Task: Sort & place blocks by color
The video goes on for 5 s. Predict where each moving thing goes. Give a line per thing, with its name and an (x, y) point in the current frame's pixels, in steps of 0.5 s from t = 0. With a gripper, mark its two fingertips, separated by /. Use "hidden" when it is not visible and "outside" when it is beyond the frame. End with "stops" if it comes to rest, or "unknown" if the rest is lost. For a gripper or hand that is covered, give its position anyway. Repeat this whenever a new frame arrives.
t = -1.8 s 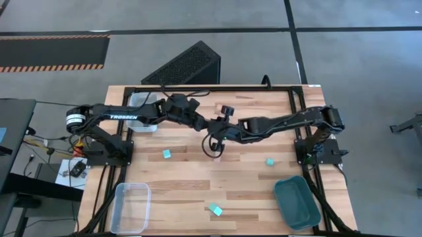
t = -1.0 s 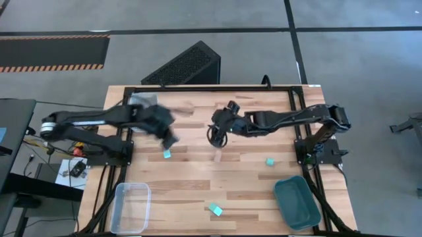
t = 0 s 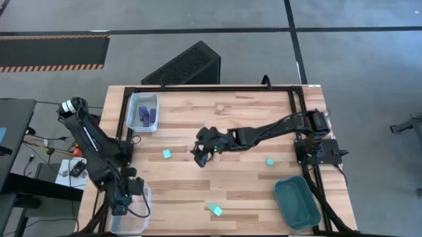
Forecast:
robot's left gripper: (134, 194)/(132, 201) (130, 189)/(129, 201) (132, 176)/(133, 190) (129, 168)/(135, 178) (129, 168)/(135, 178) (131, 166)/(138, 175) (137, 159)/(144, 169) (143, 153)/(150, 162) stops
robot's right gripper: (190, 152)/(195, 143) (187, 154)/(191, 145) (171, 155)/(173, 142) (162, 155)/(163, 142) (164, 159)/(164, 146) (166, 161)/(166, 151) (171, 157)/(172, 153) (170, 142)/(170, 138) (169, 149)/(170, 145) (172, 154)/(173, 145) (187, 135)/(190, 124)

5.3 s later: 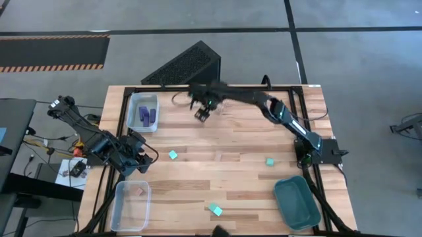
robot's left gripper: (144, 151)/(152, 159) (144, 151)/(153, 158) (145, 149)/(153, 157) (145, 150)/(154, 157) (145, 150)/(153, 158) (146, 151)/(155, 158) (147, 152)/(156, 159) (149, 151)/(158, 157) (148, 151)/(157, 158) (149, 151)/(158, 158) (154, 147)/(163, 153)
robot's right gripper: (206, 114)/(213, 106) (213, 106)/(220, 101) (219, 115)/(222, 112) (223, 130)/(224, 128) (223, 117)/(223, 116) (219, 114)/(219, 114) (222, 115)/(222, 115) (225, 119)/(225, 119) (224, 124)/(224, 124) (240, 128)/(239, 122) (225, 124)/(223, 118)

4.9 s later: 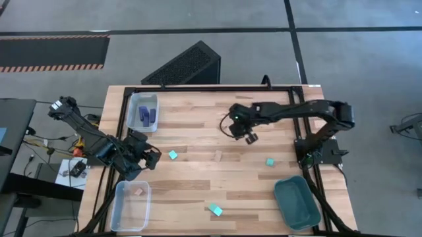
pink wooden block: hidden (222, 127) hidden hidden hidden (195, 120) (182, 134) (169, 148) (156, 164) (143, 190) (132, 212)
robot's left gripper: (153, 147)/(161, 153) (162, 149)/(170, 155) (165, 154)/(174, 159) (167, 153)/(177, 156) (173, 139)/(182, 141) (185, 117)/(191, 121) (196, 116)/(198, 120) (192, 122)/(192, 123) (156, 168)/(156, 170) (135, 200)/(135, 202) (135, 194)/(135, 201)
robot's right gripper: (235, 130)/(233, 125) (227, 129)/(222, 121) (227, 130)/(221, 122) (228, 130)/(226, 126) (215, 118)/(215, 113) (197, 120)/(198, 115) (192, 119)/(193, 113) (190, 122)/(192, 110) (195, 117)/(203, 103) (199, 126)/(207, 115) (209, 141)/(220, 133)

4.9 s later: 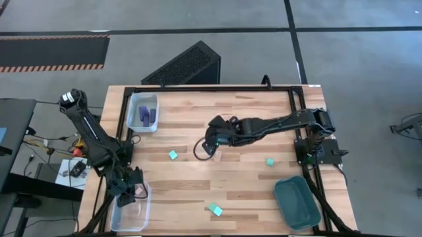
pink wooden block: (133, 211) (132, 216) (132, 220) stops
pink wooden block: (218, 156) (218, 156) (218, 156) (218, 156) (218, 156) (210, 155) (189, 154) (173, 153) (173, 153) (173, 153) hidden
robot's left gripper: (135, 195)/(135, 201) (140, 183)/(140, 191) (157, 155)/(159, 160) (158, 157)/(161, 162) (157, 161)/(159, 167) (162, 157)/(165, 162) (166, 144)/(168, 148) (174, 153)/(174, 157) (179, 153)/(180, 155) (177, 150)/(177, 150) (176, 148)/(176, 148)
robot's right gripper: (207, 137)/(217, 129) (206, 163)/(215, 154) (217, 160)/(226, 151) (213, 153)/(225, 148) (213, 159)/(224, 156) (209, 159)/(214, 158) (176, 157)/(179, 151) (174, 157)/(175, 150) (174, 158)/(175, 151) (171, 155)/(173, 144) (170, 150)/(171, 142)

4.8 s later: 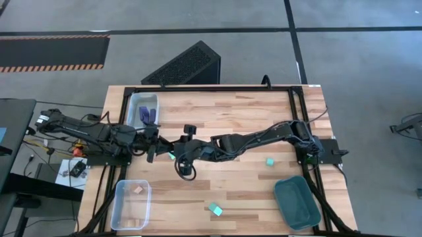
pink wooden block: hidden (177, 149) (157, 178) (137, 193) (135, 200) (136, 203) stops
teal cube: (173, 155) (173, 155) (173, 155) (173, 155) (173, 155) (173, 155) hidden hidden hidden hidden (206, 139)
robot's left gripper: (176, 148)/(176, 148) (176, 149)/(176, 149) (160, 172)/(160, 172) (132, 192)/(132, 192) (139, 186)/(137, 192) (147, 172)/(146, 179) (145, 174)/(144, 181) (146, 173)/(145, 180) (147, 171)/(147, 178) (157, 157)/(159, 163) (171, 146)/(172, 151)
robot's right gripper: (170, 151)/(171, 141) (173, 152)/(174, 143) (177, 139)/(182, 126) (187, 143)/(192, 132) (204, 162)/(212, 155) (173, 155)/(180, 148) (167, 159)/(172, 148) (168, 159)/(174, 148) (171, 155)/(173, 151) (182, 142)/(184, 137) (204, 144)/(206, 138)

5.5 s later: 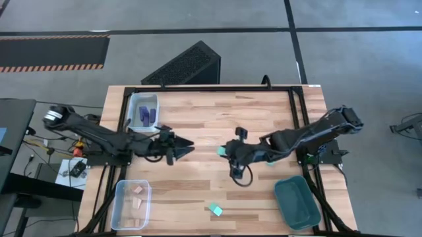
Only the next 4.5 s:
teal cube: (222, 151) (239, 159) (241, 160) (243, 161) (242, 156) (239, 151) (236, 146) (255, 158) (278, 175) (283, 191)
robot's left gripper: (194, 143)/(195, 148) (202, 148)/(204, 154) (218, 148)/(217, 153) (240, 158)/(239, 163) (239, 151)/(240, 156) (239, 151)/(240, 153) (238, 146)/(239, 149) (251, 155)/(252, 159) (282, 176)/(282, 180) (285, 182)/(285, 190)
robot's right gripper: (220, 156)/(221, 150) (249, 168)/(250, 162) (245, 172)/(246, 165) (241, 166)/(242, 159) (240, 161)/(241, 154) (236, 156)/(236, 149) (239, 151)/(242, 139) (258, 135)/(262, 125) (262, 139)/(265, 130) (264, 145)/(266, 139)

